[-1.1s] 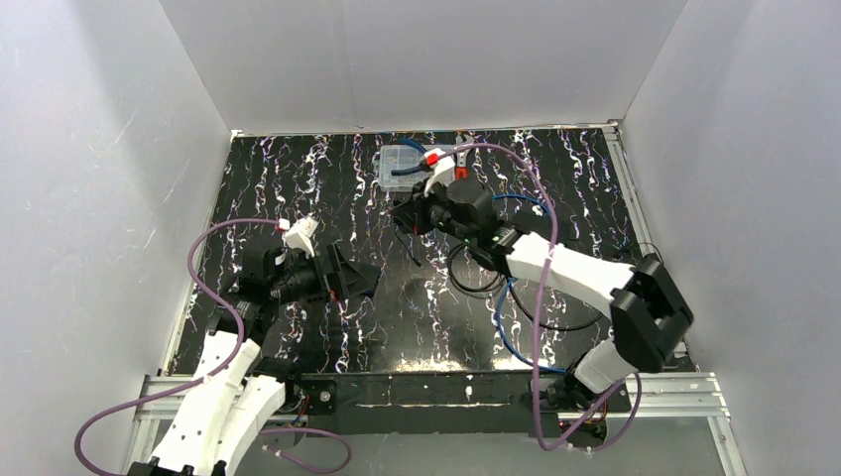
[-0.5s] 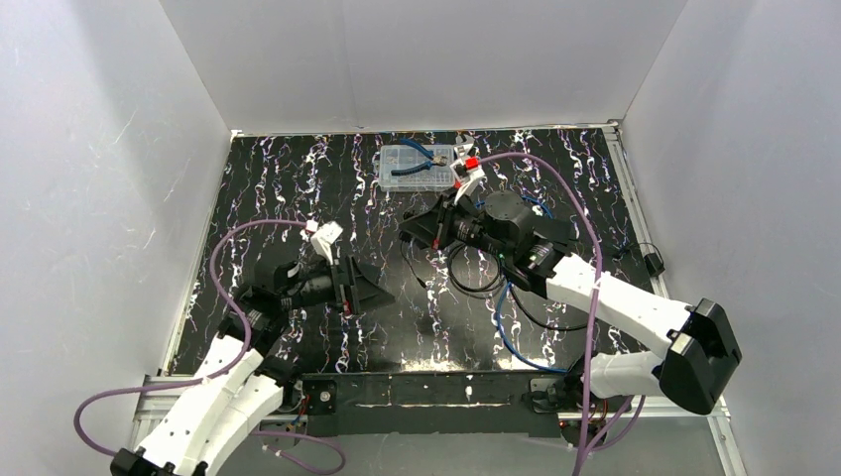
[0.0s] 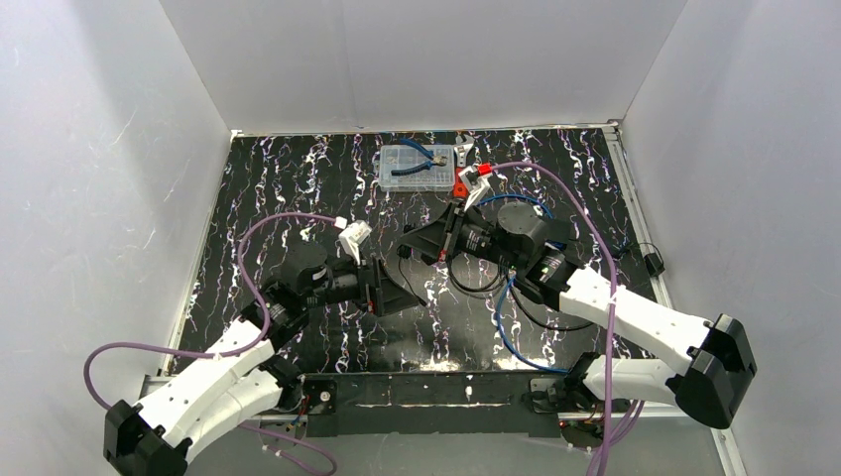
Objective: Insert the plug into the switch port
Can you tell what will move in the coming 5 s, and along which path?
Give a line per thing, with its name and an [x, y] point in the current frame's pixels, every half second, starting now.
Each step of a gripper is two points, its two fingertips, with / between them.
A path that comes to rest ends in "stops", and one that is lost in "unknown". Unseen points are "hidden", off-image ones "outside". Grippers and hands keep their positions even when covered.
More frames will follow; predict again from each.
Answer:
black plug with short cable: [406, 262] [400, 261] [398, 259] [396, 258] [392, 260] [397, 261] [417, 274] [432, 302] [434, 309] [431, 307] [428, 318]
robot's left gripper: [402, 291]/[417, 301] [416, 287]/[425, 298] [418, 293]/[424, 304] [417, 300]/[421, 311] [421, 303]/[423, 310] [421, 309]/[421, 310] [415, 323]/[416, 323] [419, 337]/[420, 338] [419, 348]/[419, 349] [418, 355]/[419, 355] [414, 364]/[415, 364]
robot's right gripper: [402, 236]/[402, 236] [398, 237]/[399, 237] [399, 233]/[399, 233] [395, 234]/[395, 234] [390, 237]/[391, 237] [399, 235]/[399, 235] [425, 252]/[425, 252] [440, 298]/[440, 298] [441, 307]/[452, 306] [445, 307]/[455, 295] [433, 338]/[433, 315]

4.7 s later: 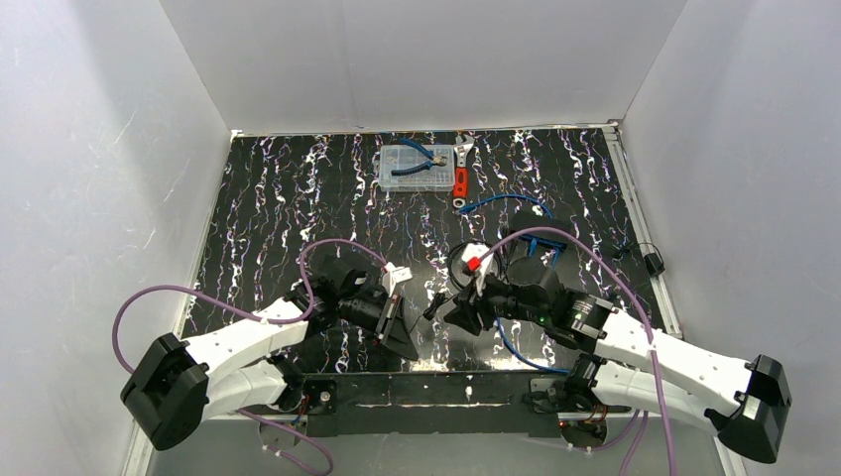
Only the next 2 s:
robot's right gripper: [443, 318]/[451, 301] [427, 342]/[425, 319] [410, 339]/[405, 318] [403, 336]/[403, 335] [410, 329]/[410, 329]

